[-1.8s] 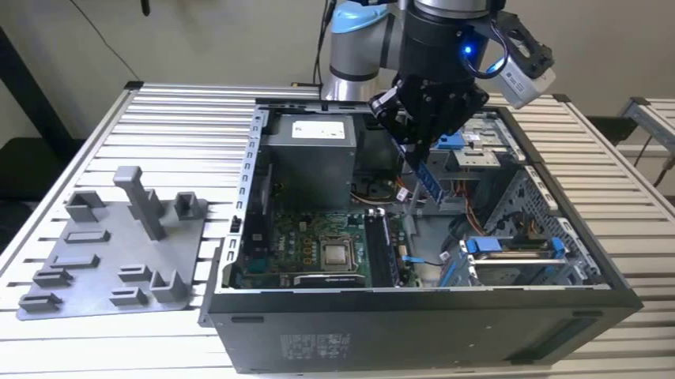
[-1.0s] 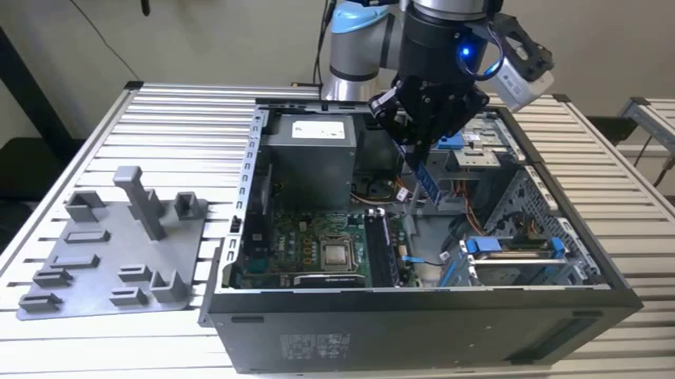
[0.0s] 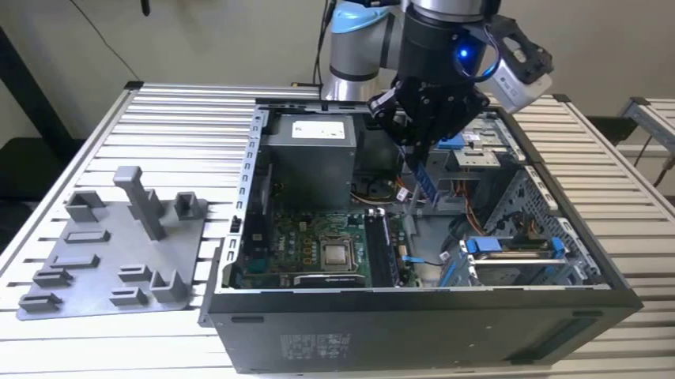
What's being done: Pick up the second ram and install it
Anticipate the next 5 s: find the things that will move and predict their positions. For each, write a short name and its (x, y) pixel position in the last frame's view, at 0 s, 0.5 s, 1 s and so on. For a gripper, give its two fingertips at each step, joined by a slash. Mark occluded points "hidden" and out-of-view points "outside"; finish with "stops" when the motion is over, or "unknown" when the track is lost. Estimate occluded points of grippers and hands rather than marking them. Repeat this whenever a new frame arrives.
blue RAM stick: (416, 169) (415, 171) (414, 172) (414, 173) (414, 174) (412, 175) (412, 176) (412, 176) (411, 177) stops

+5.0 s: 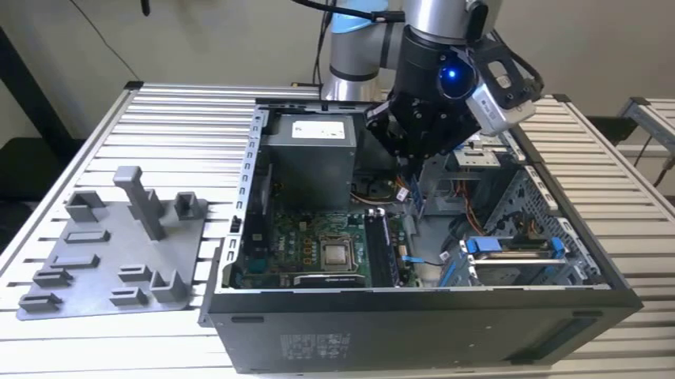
blue RAM stick: (410, 182) (410, 185) (409, 186) (409, 187) (409, 187) (409, 188) (409, 190) (408, 193) (408, 195) stops
gripper: (412, 176)/(408, 176) (411, 178)/(407, 179) (409, 180)/(406, 180) (409, 181)/(406, 181) (409, 181)/(406, 181) (409, 181)/(406, 181) (409, 181)/(406, 181) (408, 186)/(405, 186) stops

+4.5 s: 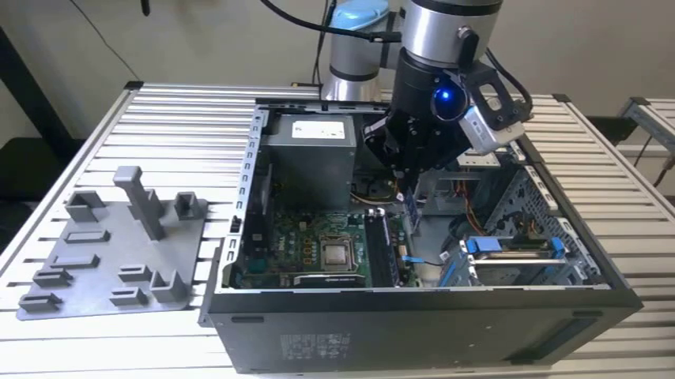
blue RAM stick: (407, 197) (406, 199) (406, 201) (405, 203) (404, 205) (403, 210) (402, 214) (400, 219) (398, 224) (397, 228) (395, 232)
gripper: (408, 188)/(404, 188) (407, 189)/(404, 189) (407, 190)/(404, 190) (406, 193)/(403, 193) (405, 196)/(402, 196) (404, 199)/(401, 199) (402, 203)/(399, 203) (401, 207)/(398, 207) (399, 211)/(396, 211) (398, 215)/(395, 215) (397, 218)/(394, 218)

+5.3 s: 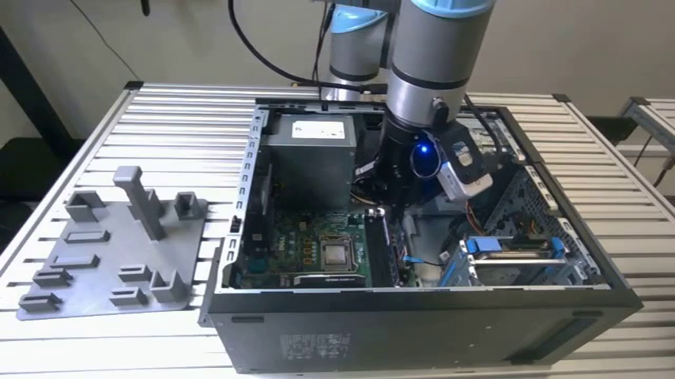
blue RAM stick: (394, 234) (392, 236) (390, 238) (388, 241) (387, 241) (387, 241) (387, 241) (386, 242) (385, 244) stops
gripper: (396, 219)/(393, 219) (392, 222)/(389, 222) (389, 225)/(386, 225) (387, 228)/(384, 228) (387, 228)/(384, 228) (387, 228)/(384, 228) (387, 228)/(384, 228) (384, 229)/(382, 229) (384, 231)/(381, 231) stops

